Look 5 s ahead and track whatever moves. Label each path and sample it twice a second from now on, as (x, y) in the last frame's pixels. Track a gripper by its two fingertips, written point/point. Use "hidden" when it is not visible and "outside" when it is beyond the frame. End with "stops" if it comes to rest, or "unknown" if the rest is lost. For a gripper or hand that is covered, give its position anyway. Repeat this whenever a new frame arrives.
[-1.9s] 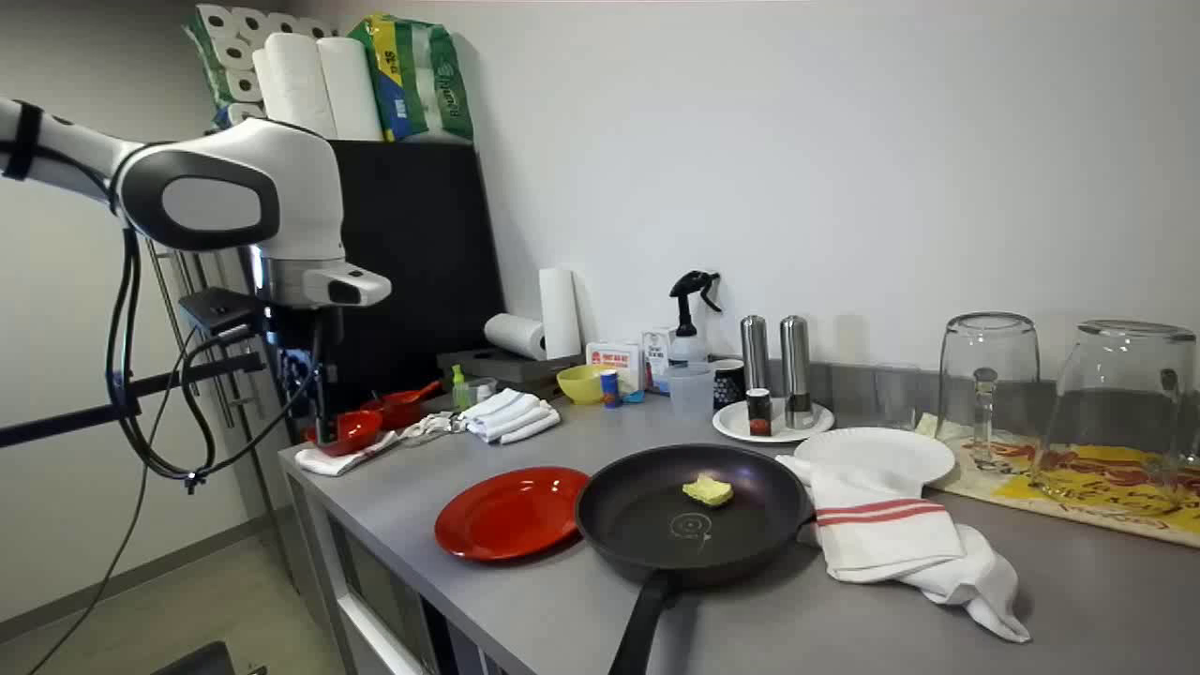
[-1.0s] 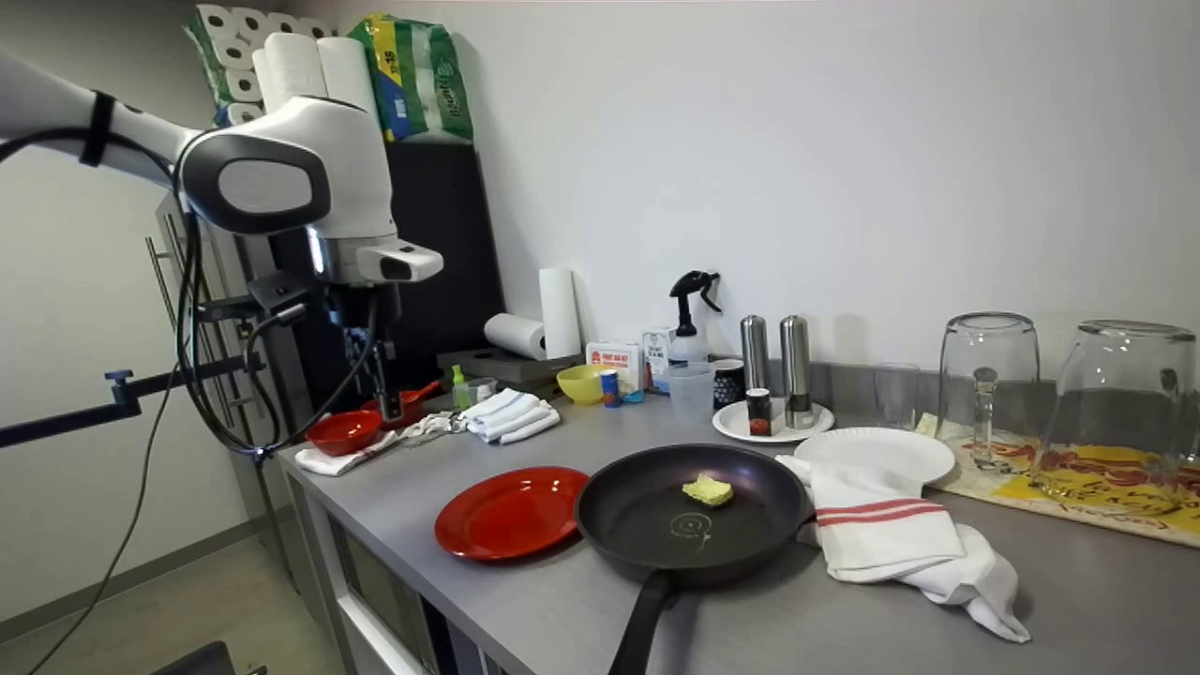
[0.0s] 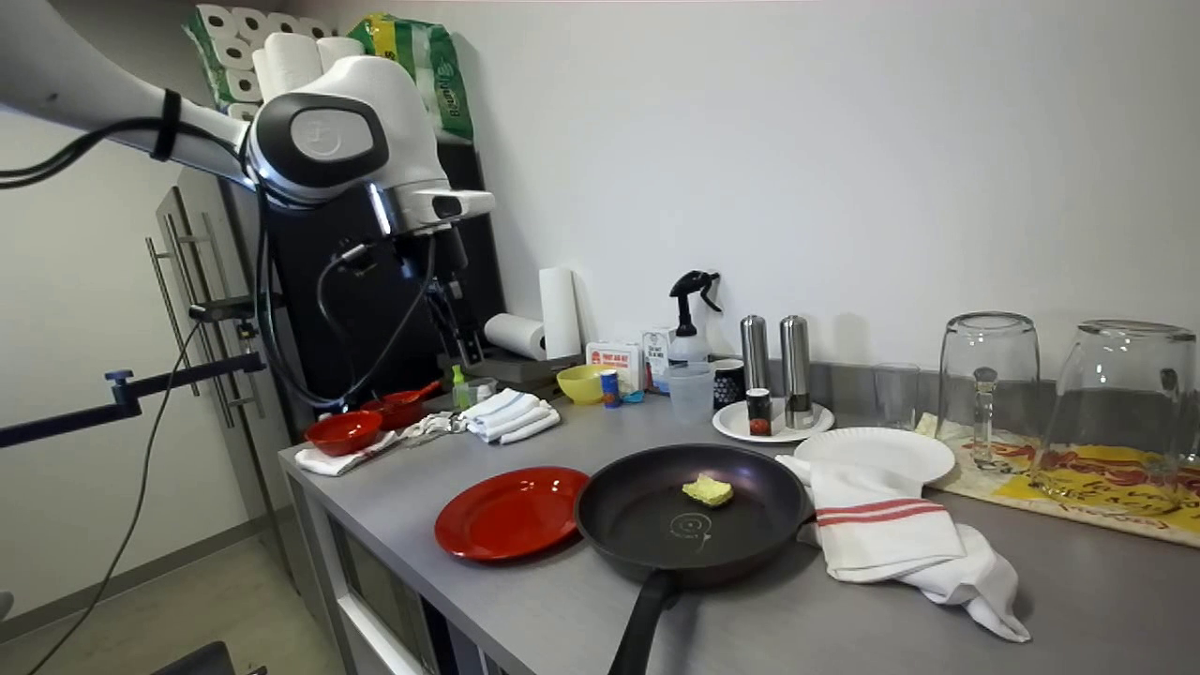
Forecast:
gripper: (479, 367)/(462, 358) (488, 387)/(475, 381) (488, 388)/(475, 382) (488, 388)/(475, 382) (488, 388)/(475, 382) (489, 389)/(477, 383) (531, 404)/(514, 393) (588, 415)/(572, 400) (641, 402)/(621, 389) (669, 402)/(641, 393) (682, 409)/(650, 402)

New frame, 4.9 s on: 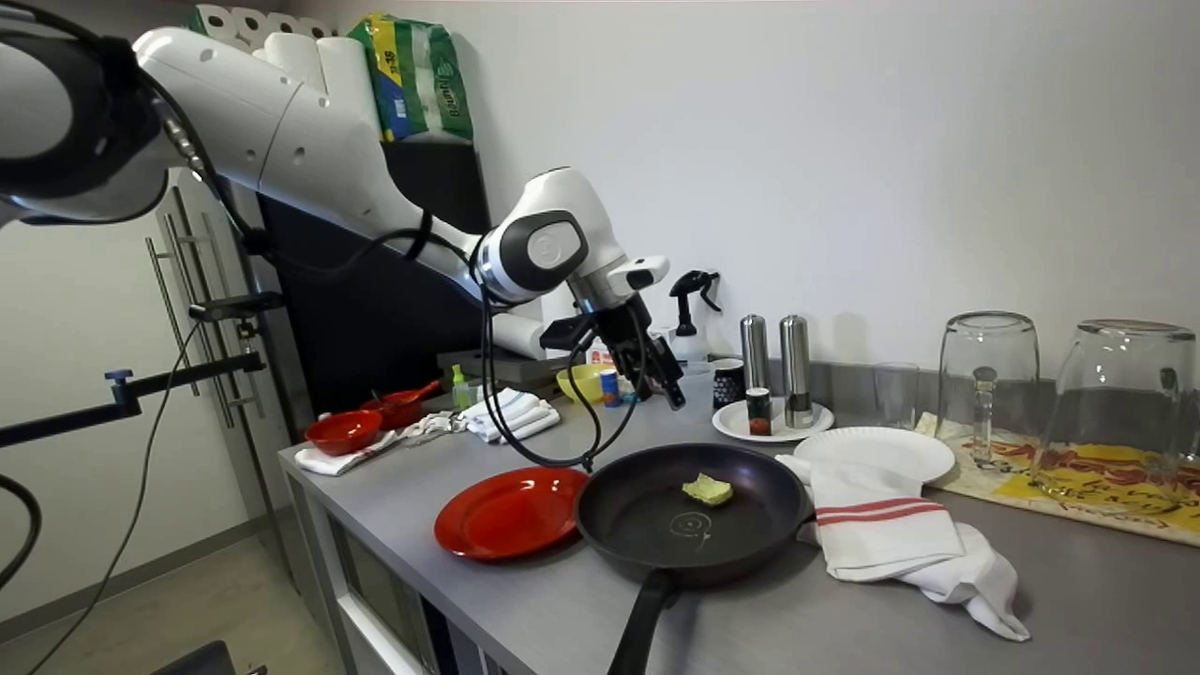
gripper: (681, 408)/(650, 401) (681, 434)/(650, 425) (680, 463)/(649, 450) (687, 462)/(655, 449) (688, 462)/(657, 449) (688, 468)/(657, 455) (700, 471)/(668, 457) (715, 489)/(682, 473) (728, 487)/(695, 470) (734, 491)/(701, 474) (728, 496)/(694, 480)

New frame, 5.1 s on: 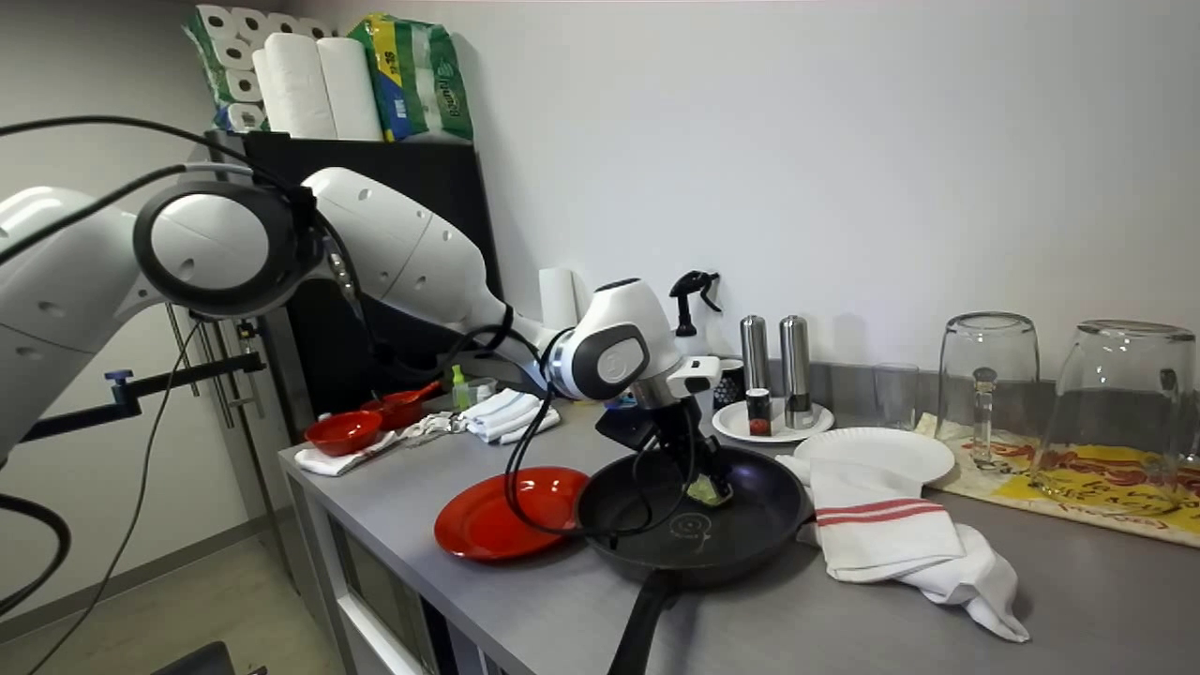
yellow sponge: (707, 489) (707, 489) (709, 489) (711, 491) (718, 497) (738, 512) (749, 523) (737, 518) (711, 502) (686, 487) (692, 491)
gripper: (725, 497)/(691, 480) (723, 502)/(691, 486) (721, 501)/(698, 490) (721, 503)/(698, 491) (724, 509)/(702, 496) (743, 524)/(723, 510) (758, 541)/(743, 524) (747, 535)/(732, 517) (705, 504)/(687, 491) stops

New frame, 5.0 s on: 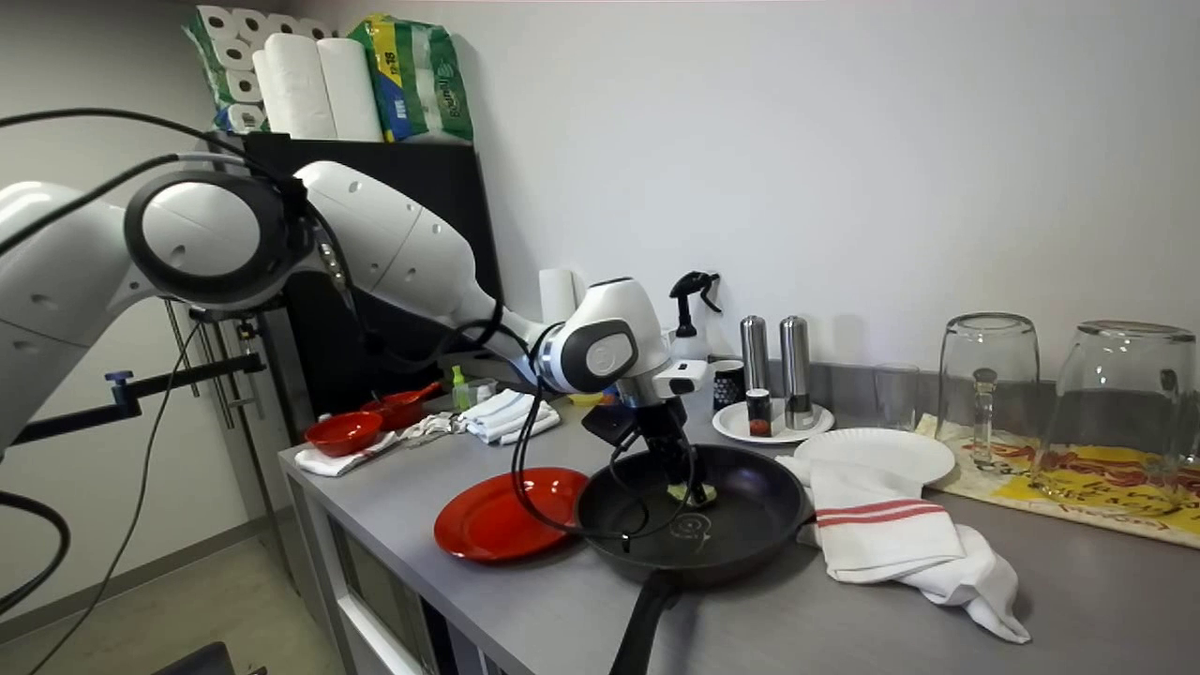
yellow sponge: (692, 491) (680, 519) (675, 538) (693, 542) (726, 536) (715, 510) (692, 507) (678, 522) (694, 535) (713, 540) (713, 510)
gripper: (701, 504)/(681, 491) (688, 533)/(672, 515) (677, 559)/(662, 538) (693, 569)/(682, 545) (726, 558)/(716, 533) (716, 522)/(706, 502) (696, 518)/(684, 498) (669, 540)/(658, 520) (677, 562)/(670, 540) (714, 559)/(708, 536) (715, 528)/(708, 506)

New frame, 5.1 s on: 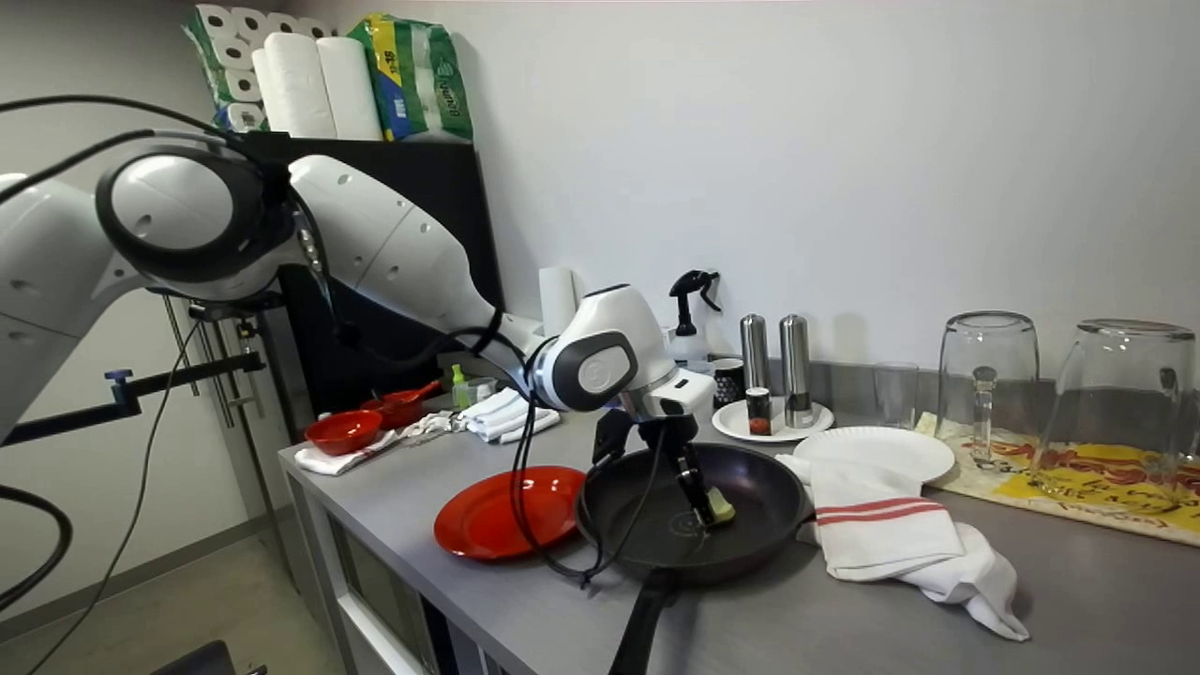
yellow sponge: (713, 506) (683, 497) (684, 521) (728, 535) (734, 516) (705, 494) (700, 505) (714, 528) (731, 554) (725, 529) (701, 502)
black frying pan: (692, 523) (692, 523) (692, 525) (698, 530) (697, 528) (692, 520) (688, 529) (699, 552) (713, 576) (710, 575) (699, 546)
gripper: (712, 524)/(705, 503) (685, 512)/(674, 493) (687, 535)/(676, 516) (733, 553)/(722, 531) (735, 536)/(727, 514) (703, 508)/(694, 489) (701, 516)/(692, 498) (714, 554)/(706, 533) (733, 576)/(726, 553) (731, 551)/(723, 529) (703, 519)/(693, 500)

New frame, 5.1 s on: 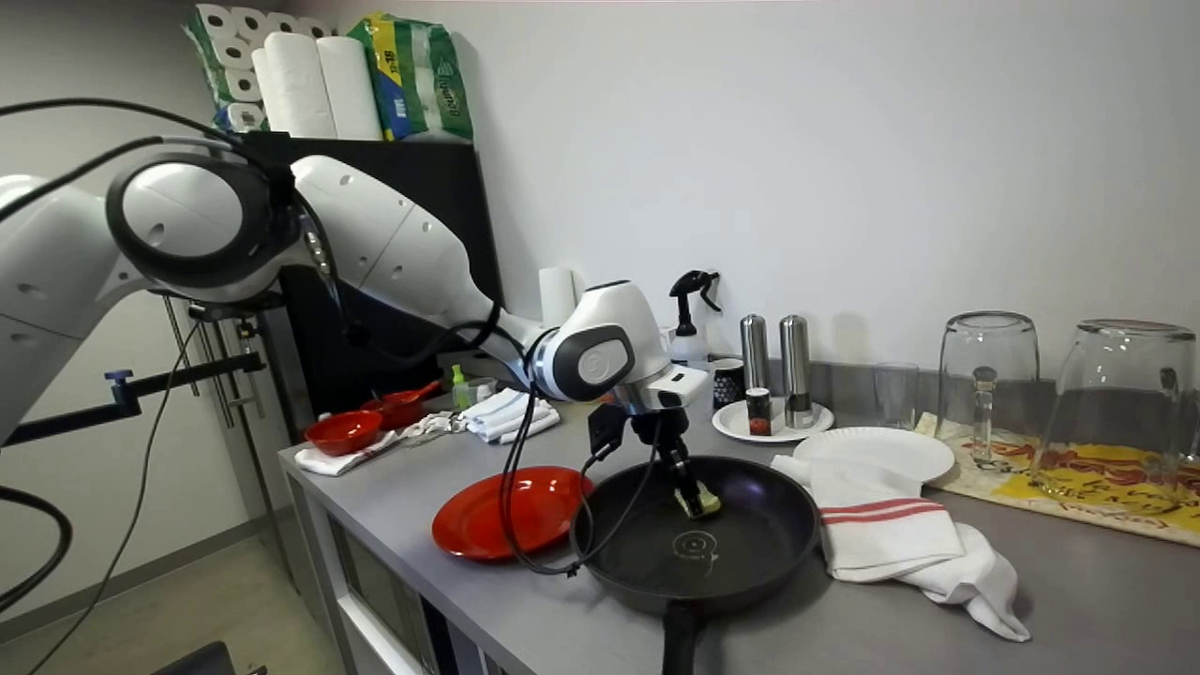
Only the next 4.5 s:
yellow sponge: (698, 499) (717, 494) (754, 501) (796, 533) (811, 555) (791, 574) (751, 571) (701, 544) (698, 525) (698, 507)
black frying pan: (698, 542) (702, 536) (707, 536) (718, 548) (724, 554) (724, 555) (724, 554) (724, 553) (712, 544) (700, 533)
white towel with red stripes: (904, 538) (910, 538) (921, 540) (937, 541) stops
gripper: (700, 517)/(691, 498) (717, 510)/(707, 491) (752, 519)/(744, 498) (801, 555)/(796, 529) (813, 573)/(809, 545) (790, 597)/(790, 570) (753, 614)/(756, 588) (700, 566)/(699, 541) (643, 522)/(637, 501) (674, 520)/(667, 499)

